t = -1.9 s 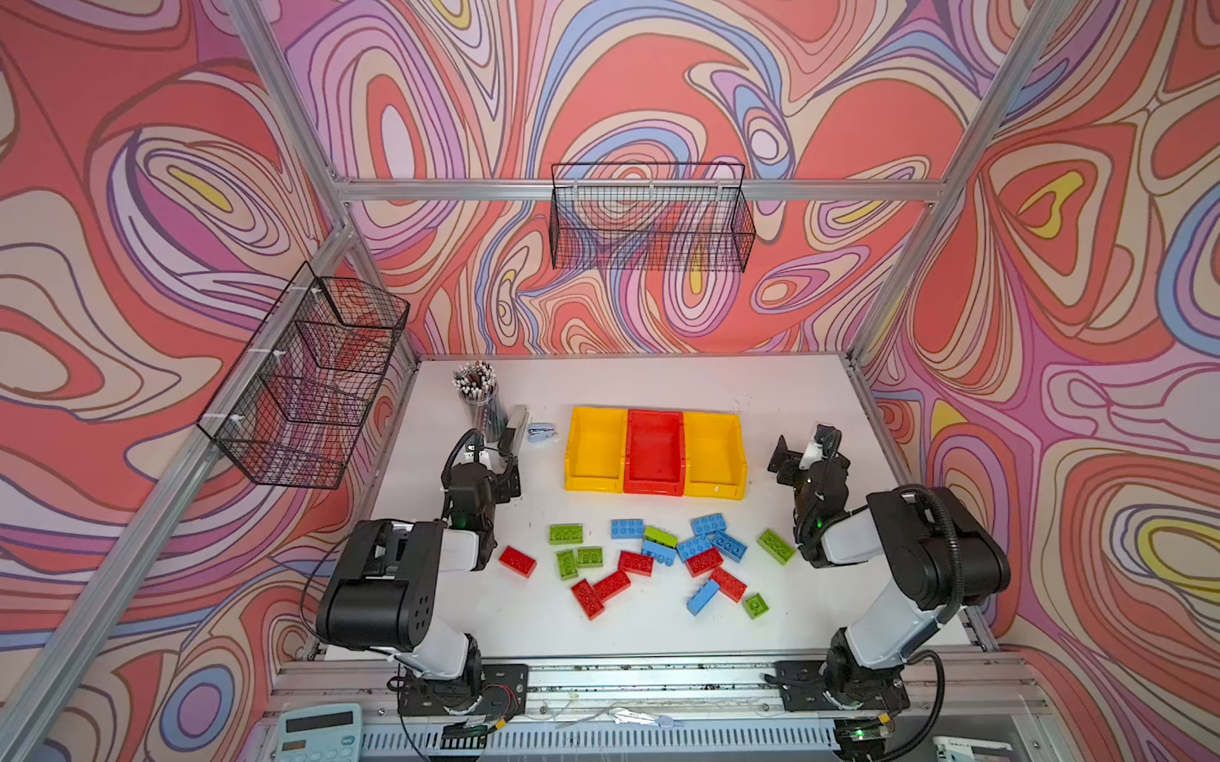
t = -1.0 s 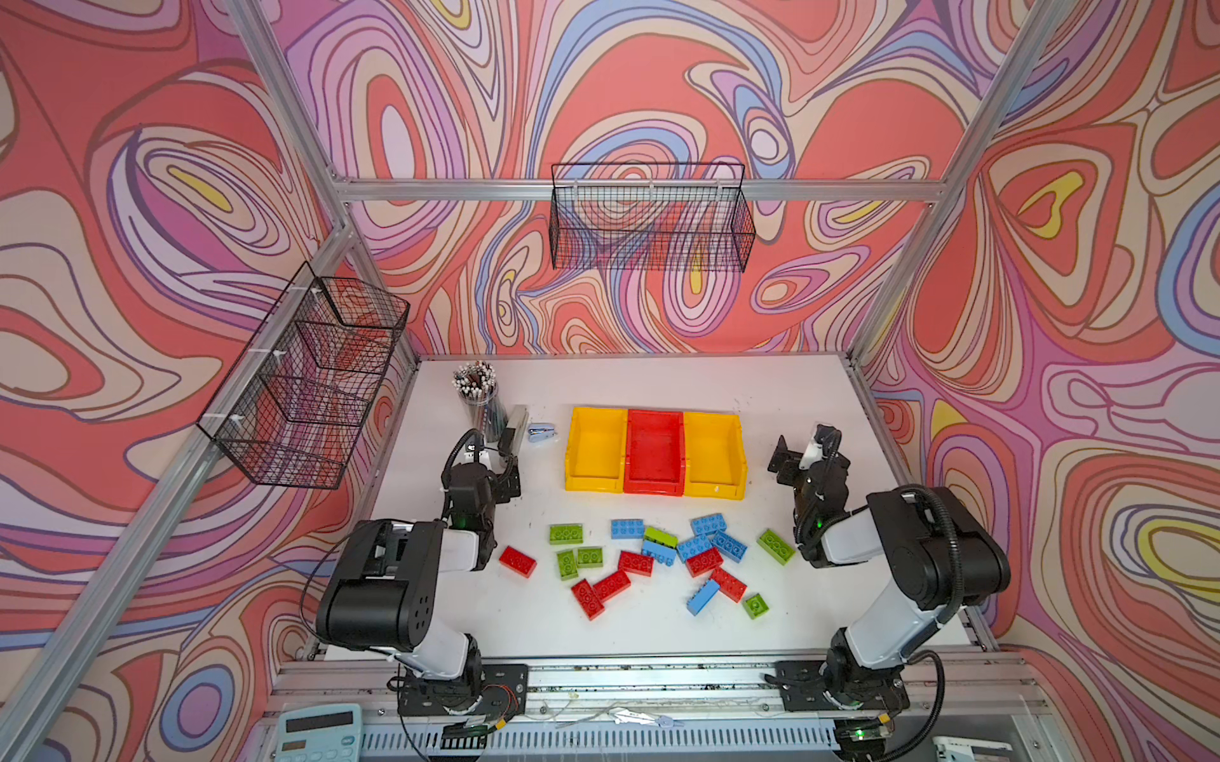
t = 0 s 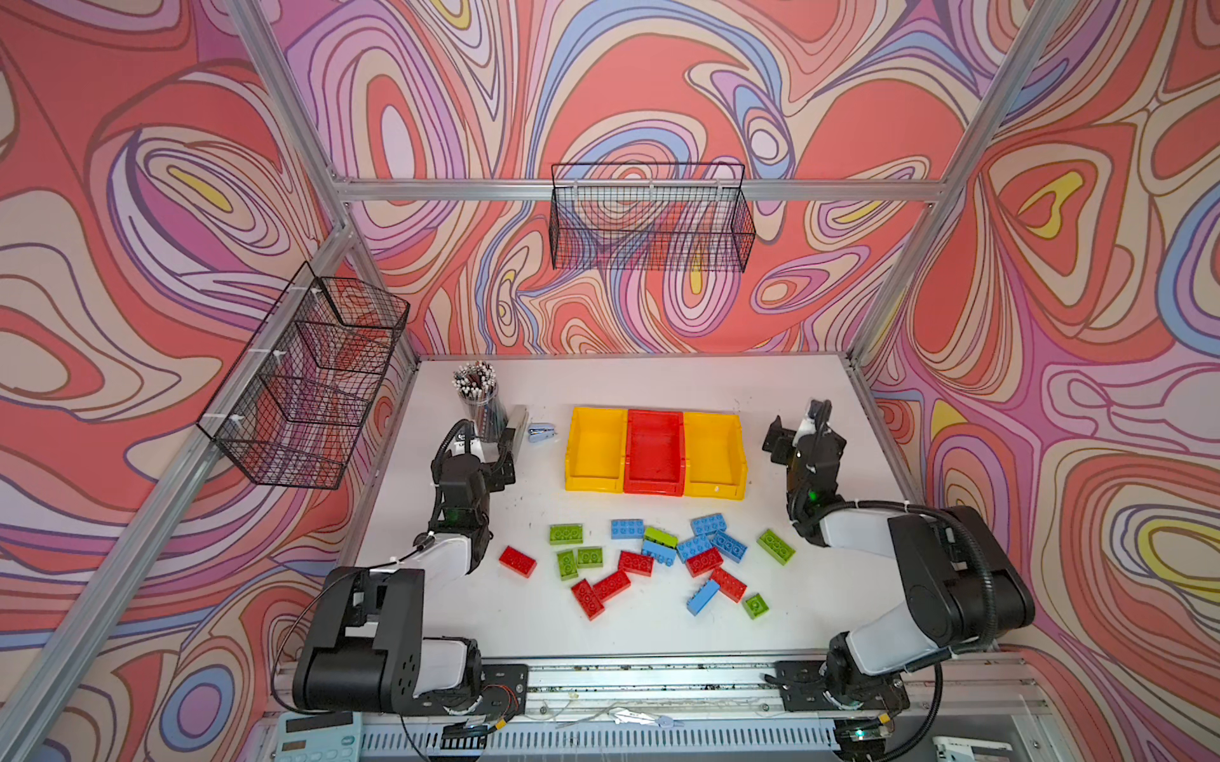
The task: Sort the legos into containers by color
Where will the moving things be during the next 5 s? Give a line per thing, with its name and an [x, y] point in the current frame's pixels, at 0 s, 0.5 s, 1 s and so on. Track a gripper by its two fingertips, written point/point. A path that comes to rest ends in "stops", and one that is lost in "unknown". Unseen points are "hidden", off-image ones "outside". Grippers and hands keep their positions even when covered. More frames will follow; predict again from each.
long green lego brick: [776, 545] [776, 545] [776, 545] [776, 545] [775, 545] [770, 545] [768, 545] hidden hidden hidden [700, 463]
left gripper: [463, 423]/[509, 427] [547, 442]/[585, 461] [614, 495]/[642, 518] [615, 497]/[644, 519] [614, 498]/[642, 520] [612, 501]/[641, 521] [610, 505]/[638, 524] [606, 510]/[634, 528] [600, 513]/[629, 530] [592, 514]/[621, 530] [584, 525]/[612, 540]
right gripper: [776, 419]/[818, 402] [751, 463]/[772, 471] [755, 512]/[778, 524] [755, 534]/[780, 547] [753, 543]/[779, 554] [752, 544]/[774, 553] [750, 545]/[771, 552] [738, 500]/[758, 507] [705, 458]/[724, 464] [700, 448]/[724, 454] [703, 476]/[729, 483]

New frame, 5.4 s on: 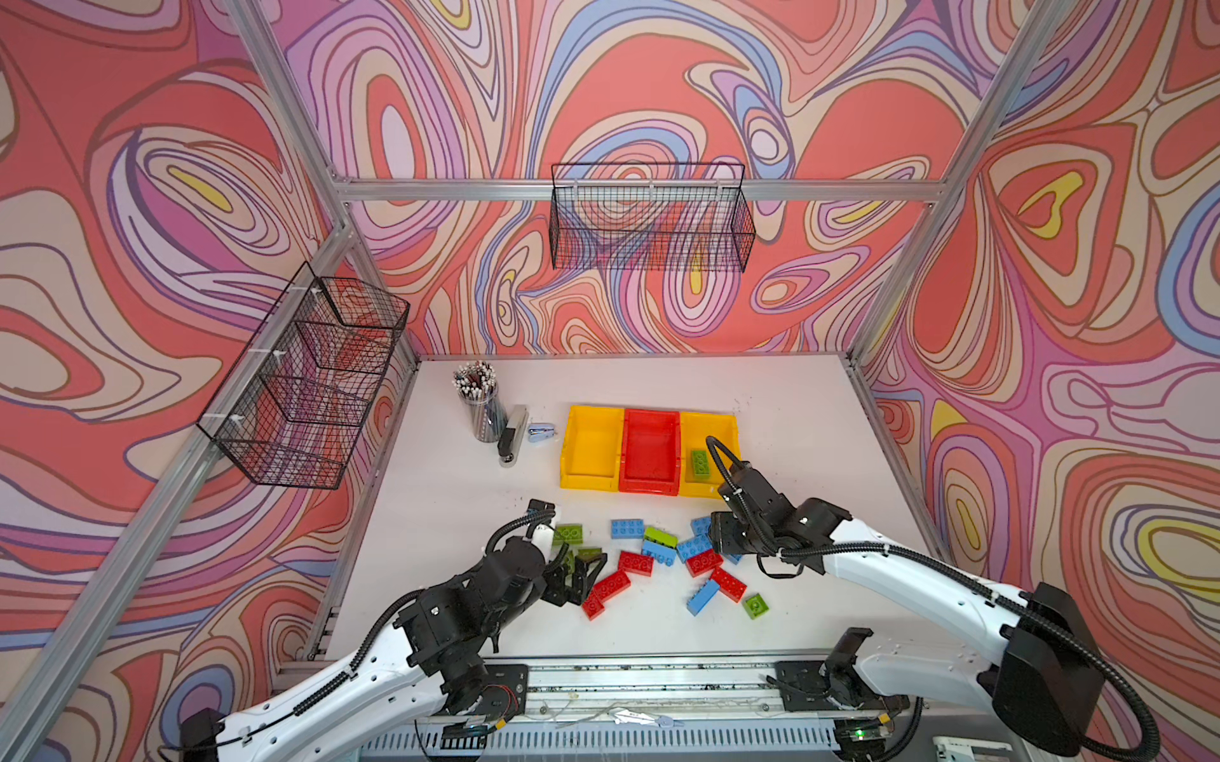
small square green lego brick: [755, 604] [755, 604] hidden hidden hidden hidden hidden [719, 467] hidden [719, 467] [719, 467]
left gripper: [578, 545]/[606, 558] [578, 552]/[606, 566] [583, 551]/[612, 567] [583, 551]/[614, 566] [583, 549]/[613, 563] [583, 539]/[612, 552] [576, 512]/[603, 526] [572, 507]/[600, 520] [569, 524]/[598, 537] [568, 544]/[597, 558] [565, 551]/[594, 565]
right gripper: [713, 539]/[738, 549] [733, 583]/[757, 594] [738, 604]/[758, 613] [737, 603]/[756, 611] [728, 564]/[747, 572] [704, 477]/[723, 482] [695, 457]/[717, 461] [692, 447]/[718, 451] [700, 480]/[726, 485] [677, 521]/[700, 531] [655, 534]/[676, 544]

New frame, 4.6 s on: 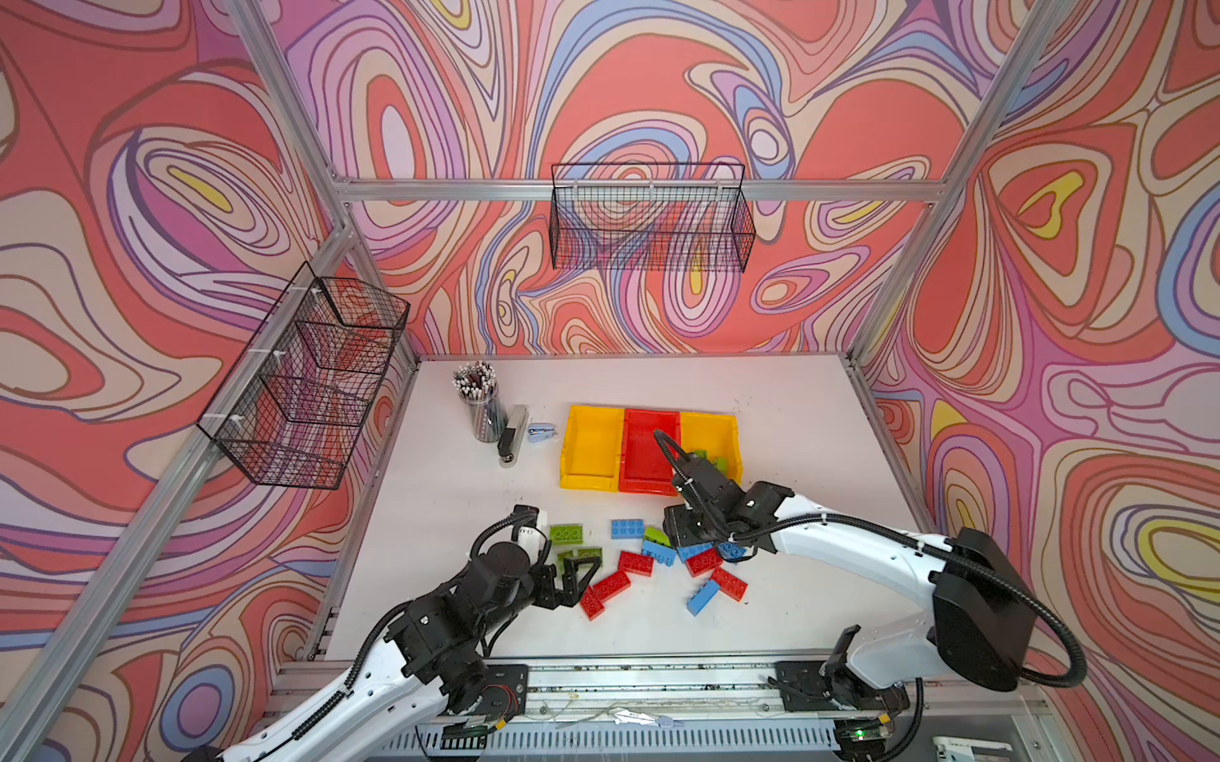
long green lego brick: [660, 537] hidden hidden hidden hidden hidden hidden [713, 455] stops
left gripper: [568, 549]/[597, 564] [564, 552]/[593, 566] [564, 552]/[593, 566] [563, 551]/[592, 565] [562, 547]/[591, 560] [568, 524]/[596, 538] [573, 502]/[602, 515] [567, 498]/[598, 511] [554, 519]/[585, 532] [543, 537]/[573, 549] [538, 544]/[569, 555]
right gripper: [667, 531]/[690, 543] [650, 535]/[671, 545] [650, 539]/[669, 547] [650, 542]/[668, 548] [652, 541]/[669, 547] [684, 483]/[701, 488] [702, 454]/[721, 458] [697, 447]/[721, 453] [658, 482]/[683, 488] [622, 523]/[647, 530] [608, 537]/[632, 543]

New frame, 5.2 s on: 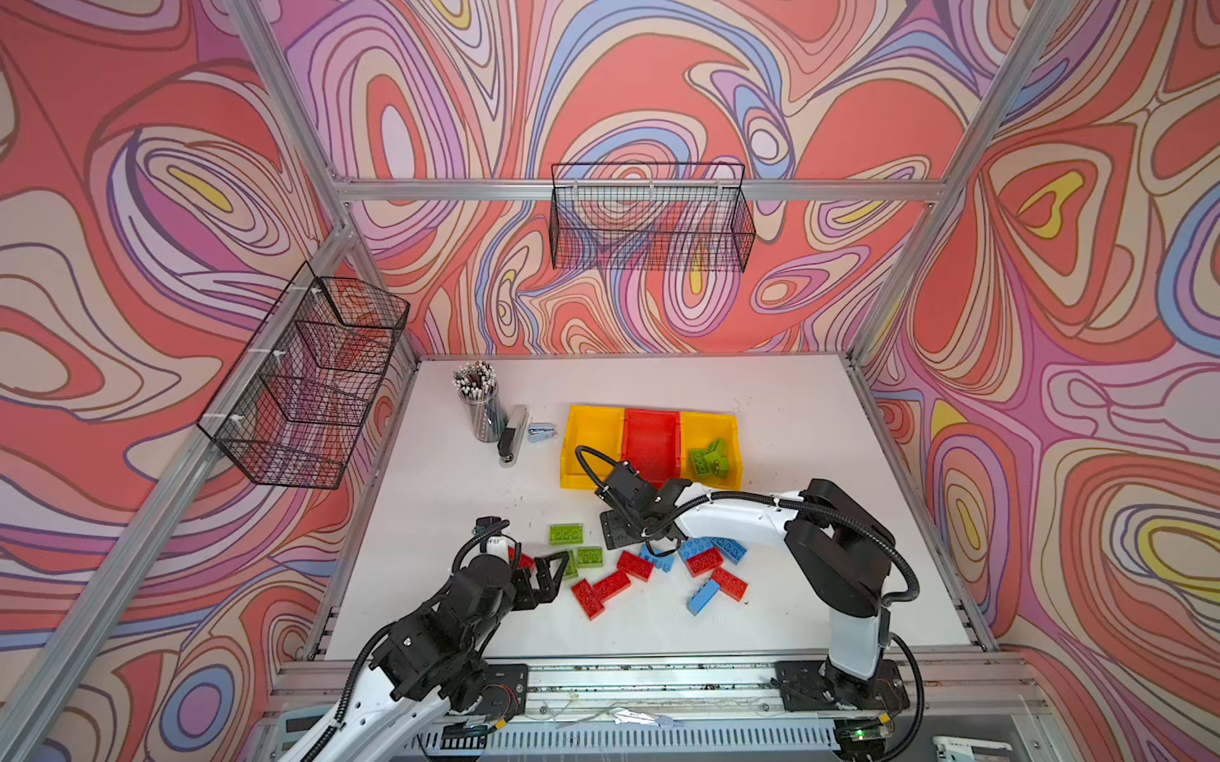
left gripper: [538, 545]/[568, 556] [539, 545]/[568, 556] [545, 540]/[575, 553] [554, 531]/[585, 542] [566, 537]/[596, 550] [577, 544]/[607, 558] [574, 552]/[604, 566] [567, 556]/[595, 569] [566, 556]/[595, 570] [570, 553]/[598, 566] [581, 542]/[610, 556]
right gripper: [606, 537]/[629, 543] [612, 535]/[631, 541] [639, 468]/[658, 472] [637, 458]/[658, 462] [641, 492]/[663, 498] [644, 525]/[667, 535] [649, 561]/[669, 570] [646, 564]/[664, 571] [643, 559]/[660, 566] [642, 480]/[661, 484] [651, 465]/[672, 470]

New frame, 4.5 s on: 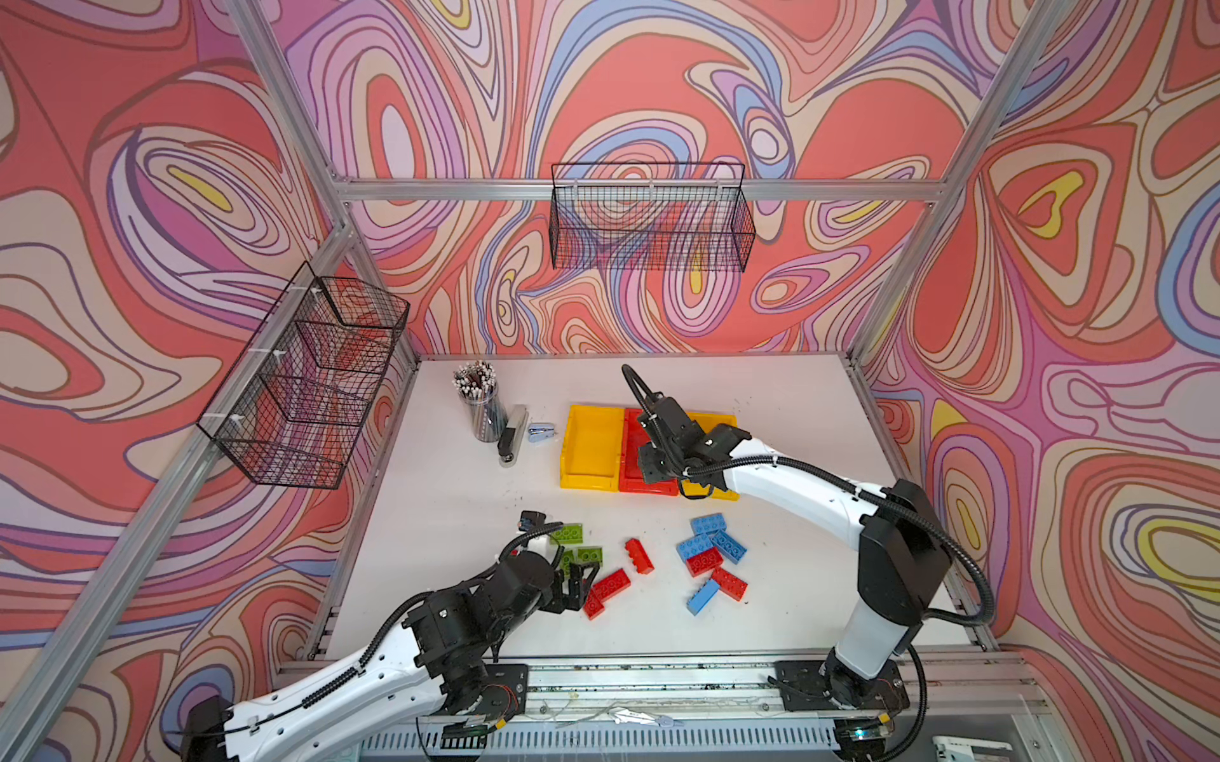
blue lego brick: [707, 524] [707, 524] [707, 524] [707, 524] hidden hidden hidden hidden hidden hidden [652, 450]
left gripper: [570, 552]/[599, 566] [582, 541]/[611, 555] [594, 530]/[623, 545] [616, 531]/[647, 550] [617, 541]/[648, 561] [613, 547]/[644, 566] [604, 549]/[636, 565] [595, 549]/[628, 564] stops
right gripper: [642, 474]/[661, 478] [651, 465]/[673, 469] [660, 455]/[684, 461] [689, 502]/[713, 508] [690, 523]/[713, 530] [692, 530]/[713, 537] [690, 515]/[709, 521] [663, 472]/[682, 478] [642, 445]/[661, 450] [656, 453]/[678, 459] [671, 461]/[695, 467]

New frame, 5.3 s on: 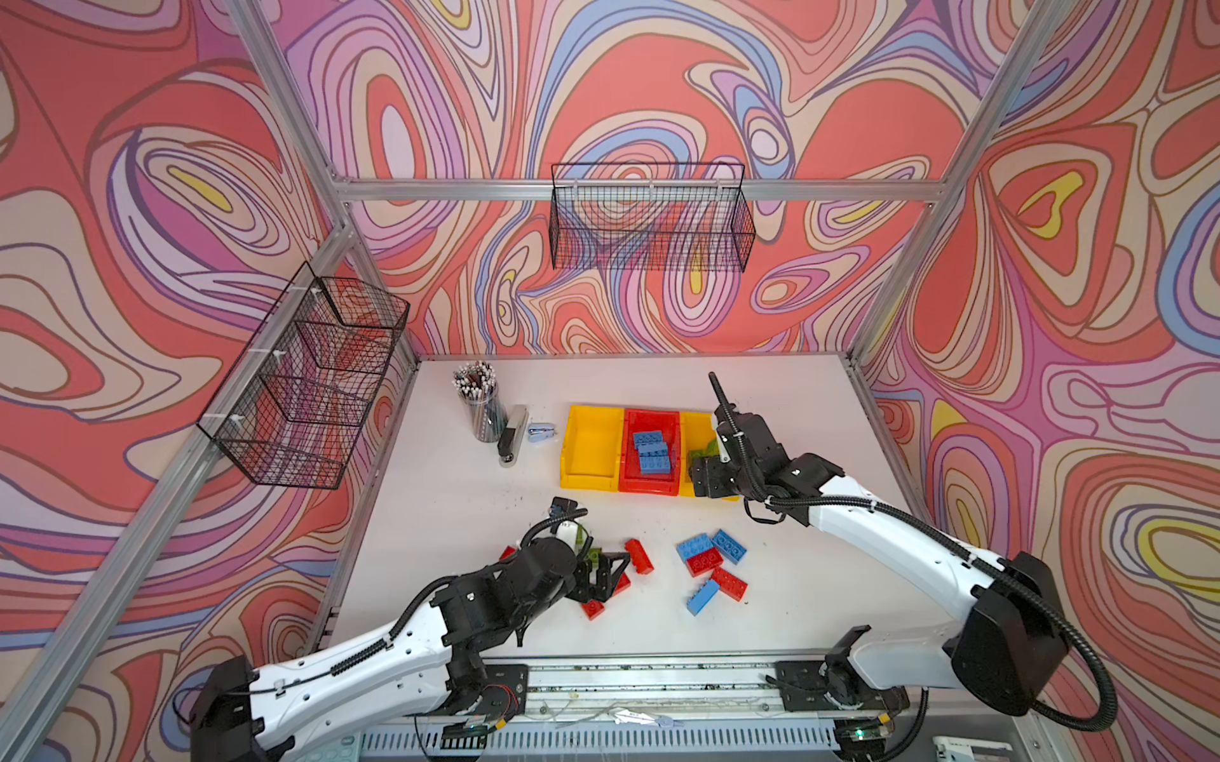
right gripper: [692, 486]/[717, 493] [715, 532]/[740, 540] [718, 545]/[740, 553] [718, 548]/[739, 556] [715, 545]/[735, 553] [711, 541]/[730, 549] [713, 539]/[732, 547] [709, 533]/[732, 541] [710, 539]/[731, 547] [707, 527]/[726, 534] [697, 486]/[716, 491]

